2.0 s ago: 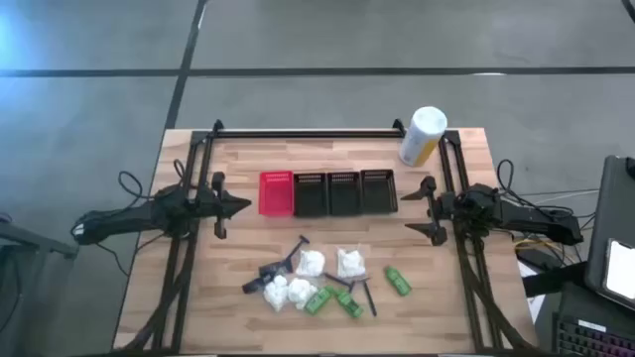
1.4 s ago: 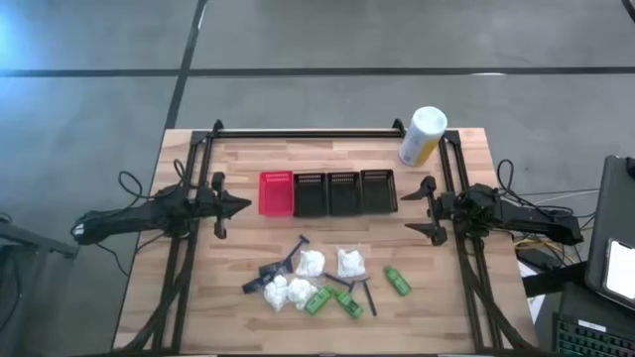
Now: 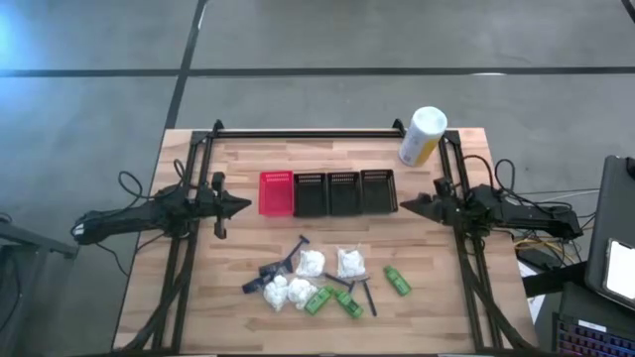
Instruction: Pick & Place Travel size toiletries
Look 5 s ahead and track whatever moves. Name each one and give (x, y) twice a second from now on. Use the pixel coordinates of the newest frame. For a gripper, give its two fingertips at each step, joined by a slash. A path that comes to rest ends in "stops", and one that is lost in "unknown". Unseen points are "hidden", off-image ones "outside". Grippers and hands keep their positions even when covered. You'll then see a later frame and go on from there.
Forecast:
green toy car: (397, 281) (397, 281) (397, 281) (397, 281) (397, 281) (397, 281) (397, 281) (399, 281) (396, 280) hidden (383, 226)
robot's right gripper: (409, 208)/(399, 205) (422, 184)/(407, 186) (397, 207)/(393, 215) (385, 240)/(402, 236) (385, 260)/(402, 248) (388, 287)/(403, 270) (390, 292)/(404, 276) (393, 287)/(400, 278) (389, 285)/(395, 277) (380, 264)/(388, 260) (373, 228)/(381, 225)

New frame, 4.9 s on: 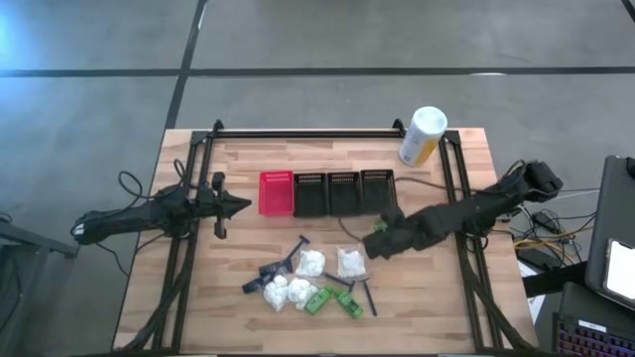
green toy car: (384, 232) (379, 199) (377, 194) (376, 190) (375, 190) (375, 190) (375, 190) hidden hidden (373, 190) (373, 190)
robot's left gripper: (252, 203)/(252, 203) (252, 203)/(252, 203) (252, 203)/(252, 203) (252, 203)/(252, 203) (251, 203)/(251, 203) (247, 184)/(247, 184) (243, 176)/(243, 176) (257, 188)/(257, 188) (267, 189)/(269, 190) (281, 194)/(284, 196) (287, 208)/(291, 212)
robot's right gripper: (375, 238)/(383, 234) (374, 196)/(382, 194) (370, 191)/(381, 188) (367, 194)/(381, 188) (362, 201)/(378, 193) (360, 205)/(377, 196) (345, 202)/(361, 194) (348, 207)/(364, 201) (354, 218)/(371, 207) (374, 215)/(389, 201) (388, 208)/(401, 196)

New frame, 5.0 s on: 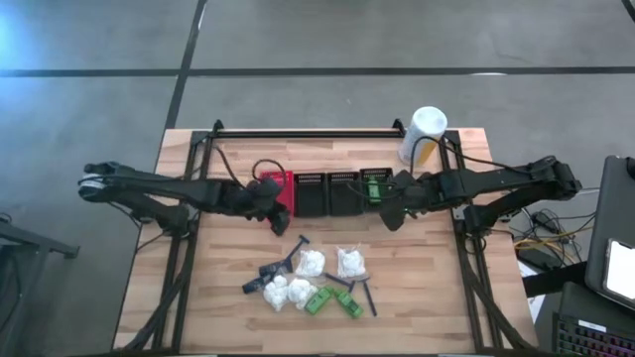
blue disposable razor: (297, 248) (297, 248) hidden hidden hidden hidden (297, 214) (283, 189) (279, 193) stops
robot's left gripper: (287, 208)/(291, 212) (291, 238)/(293, 243) (296, 248)/(298, 254) (292, 245)/(297, 253) (292, 245)/(297, 253) (295, 246)/(296, 247) (296, 214)/(297, 214) (277, 188)/(278, 188) (276, 192)/(279, 192) (286, 189)/(292, 191) (305, 224)/(307, 231)
robot's right gripper: (388, 208)/(401, 196) (398, 213)/(409, 202) (399, 218)/(408, 206) (399, 219)/(409, 205) (398, 220)/(410, 204) (397, 220)/(410, 204) (398, 219)/(408, 205) (395, 217)/(404, 206) (393, 217)/(405, 205) (390, 218)/(404, 205) (386, 219)/(400, 204)

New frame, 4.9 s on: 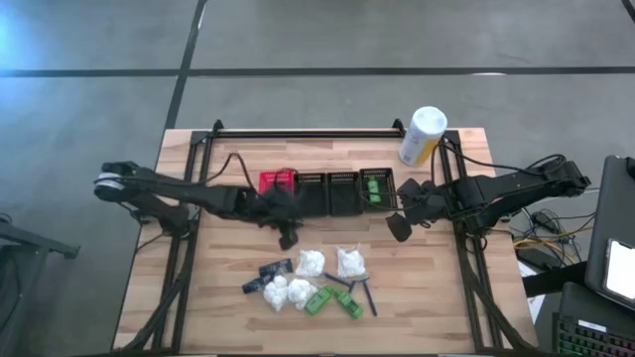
blue disposable razor: (368, 295) (368, 295) (368, 295) (368, 295) (368, 295) (368, 295) (370, 295) hidden hidden hidden (313, 193)
robot's left gripper: (302, 218)/(304, 225) (329, 237)/(330, 244) (317, 241)/(318, 249) (286, 232)/(288, 239) (266, 229)/(267, 236) (262, 228)/(263, 235) (262, 228)/(262, 235) (264, 227)/(264, 234) (276, 228)/(274, 233) (283, 199)/(279, 206) (296, 196)/(291, 202)
robot's right gripper: (387, 219)/(401, 204) (388, 224)/(400, 209) (388, 233)/(402, 220) (379, 260)/(392, 249) (363, 285)/(376, 278) (360, 295)/(372, 287) (366, 291)/(370, 289) (354, 289)/(355, 289) (330, 229)/(331, 228) (306, 193)/(307, 193) (302, 186)/(303, 186)

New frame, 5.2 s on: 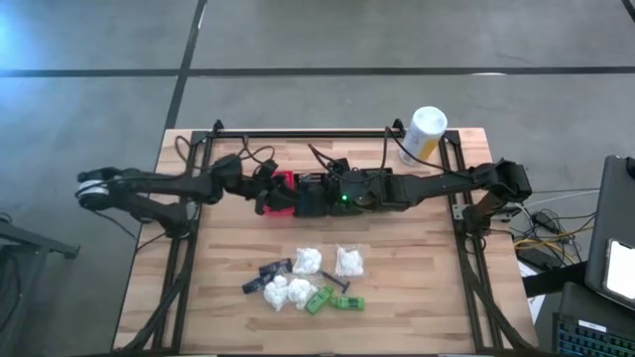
blue disposable razor: (313, 193) (312, 193) (311, 193) (307, 191) (296, 189) (289, 189) (281, 190) (277, 193) (278, 199) stops
robot's left gripper: (305, 196)/(301, 201) (310, 200)/(307, 205) (309, 200)/(308, 202) (310, 197)/(310, 197) (301, 183)/(301, 183) (278, 179)/(279, 180) (276, 188)/(277, 188) (275, 191)/(277, 191) (274, 187)/(278, 187) (268, 173)/(270, 174) (261, 177)/(263, 179)
robot's right gripper: (302, 186)/(303, 186) (303, 187)/(304, 187) (303, 189)/(305, 188) (301, 195)/(309, 191) (318, 202)/(331, 196) (319, 199)/(332, 193) (320, 195)/(332, 188) (321, 196)/(335, 189) (323, 196)/(336, 188) (329, 227)/(340, 217) (334, 256)/(344, 246)

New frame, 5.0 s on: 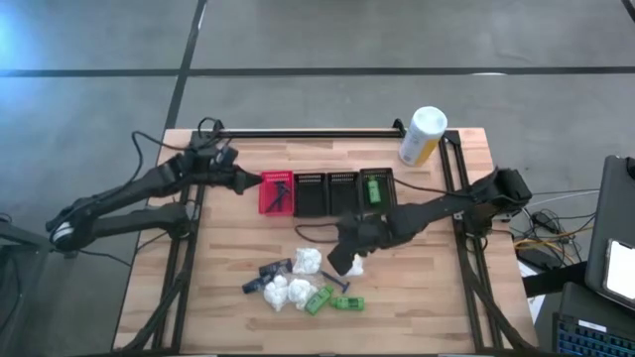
robot's left gripper: (261, 177)/(263, 179) (259, 192)/(261, 193) stops
robot's right gripper: (334, 256)/(344, 246) (334, 288)/(343, 278) (334, 288)/(341, 277) (339, 287)/(343, 273) (337, 289)/(341, 272) (347, 286)/(350, 270) (349, 289)/(353, 274) (345, 292)/(349, 276) (340, 289)/(345, 271) stops

